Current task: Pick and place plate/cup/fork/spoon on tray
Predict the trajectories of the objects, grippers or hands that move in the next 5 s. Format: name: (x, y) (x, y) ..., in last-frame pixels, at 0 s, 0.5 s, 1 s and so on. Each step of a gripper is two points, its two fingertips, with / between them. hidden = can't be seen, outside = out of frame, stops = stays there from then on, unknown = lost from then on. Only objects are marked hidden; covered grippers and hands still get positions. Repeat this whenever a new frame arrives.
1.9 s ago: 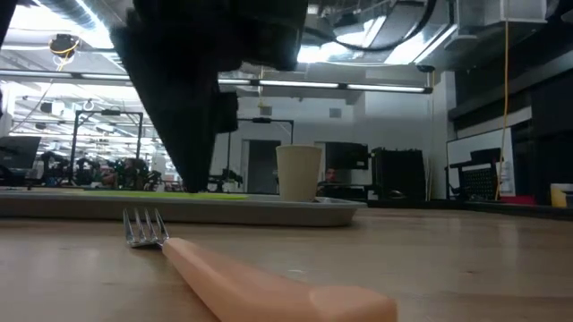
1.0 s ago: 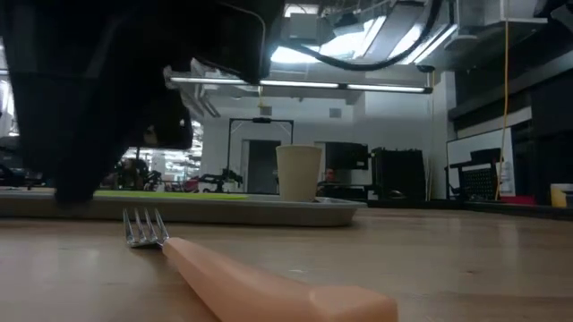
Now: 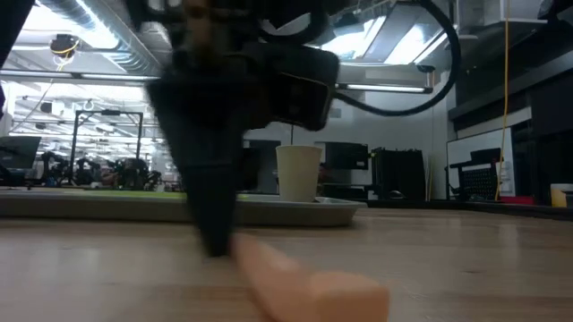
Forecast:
fork with orange handle: (298, 278) (332, 276) (338, 276) (426, 275) (452, 275) (454, 274) (449, 260) (443, 246) stops
robot's left gripper: (224, 246)/(221, 237) (305, 205)/(309, 190) (228, 258)/(221, 241) (372, 237)/(383, 220) (364, 149)/(375, 110) (430, 286)/(456, 265) (458, 256)/(478, 243) (311, 75)/(309, 31) (116, 18)/(99, 1) (134, 34)/(127, 25) (145, 79)/(139, 73)
robot's right gripper: outside outside outside outside outside outside outside outside outside outside/(564, 102) (537, 108)/(531, 108)

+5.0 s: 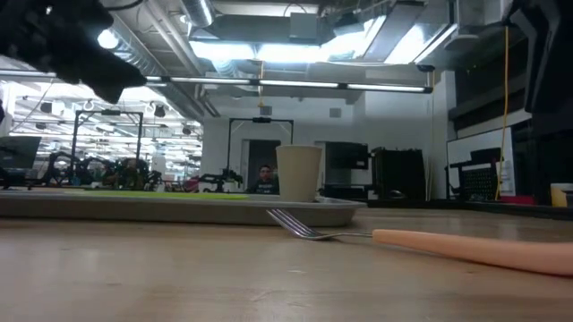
robot's left gripper: (145, 79)/(139, 73) (139, 86)/(132, 81) (142, 96)/(136, 91) (143, 80)/(137, 73) (133, 86)/(124, 79) (140, 92)/(132, 86) stops
robot's right gripper: (537, 108)/(531, 108) (508, 111)/(504, 111) (490, 115)/(486, 115) (484, 114)/(481, 114) (477, 112)/(474, 113) (461, 105)/(459, 108) (422, 96)/(423, 99) (427, 113)/(433, 118) (458, 165)/(464, 168) (431, 169)/(449, 179) (438, 271)/(451, 262)

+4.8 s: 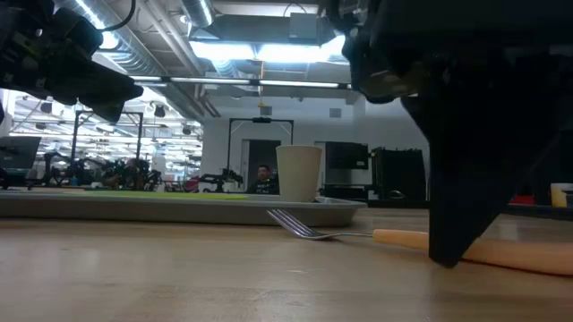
fork with orange handle: (443, 246) (436, 246) (415, 229) (340, 158) (284, 169) (269, 196) hidden hidden hidden hidden hidden
robot's right gripper: (433, 252)/(445, 245) (447, 270)/(453, 267) (400, 224)/(408, 225) (313, 154)/(324, 157) (268, 158)/(277, 161) (259, 185)/(268, 188) (259, 205)/(268, 207) (260, 204)/(268, 207) (258, 204)/(272, 208) (259, 199)/(274, 203) (269, 172)/(285, 175)

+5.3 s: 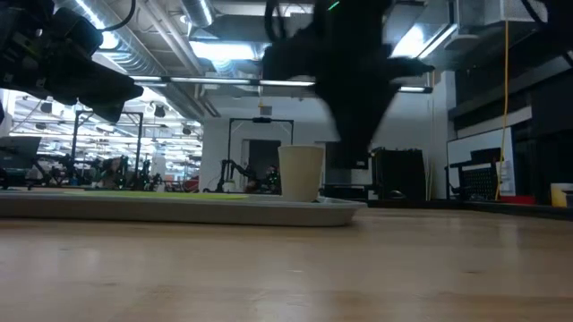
robot's right gripper: (343, 152)/(356, 149) (378, 131)/(386, 126) (348, 135)/(353, 130) (360, 145)/(362, 145) (342, 156)/(345, 159) (340, 194)/(339, 192) (339, 191)/(338, 189) (330, 192)/(330, 189) (324, 192)/(323, 189) (326, 205)/(326, 202) (323, 203)/(323, 200)

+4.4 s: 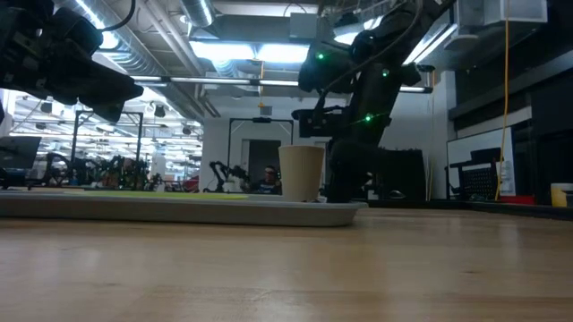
robot's right gripper: (326, 205)/(326, 202) (326, 204)/(325, 201) (316, 200)/(316, 197) (314, 200)/(315, 197) (321, 193)/(322, 191) (341, 143)/(340, 147) (439, 112)/(432, 121) (477, 90)/(463, 98) (491, 42)/(475, 53) (495, 37)/(480, 48) (495, 43)/(480, 54)

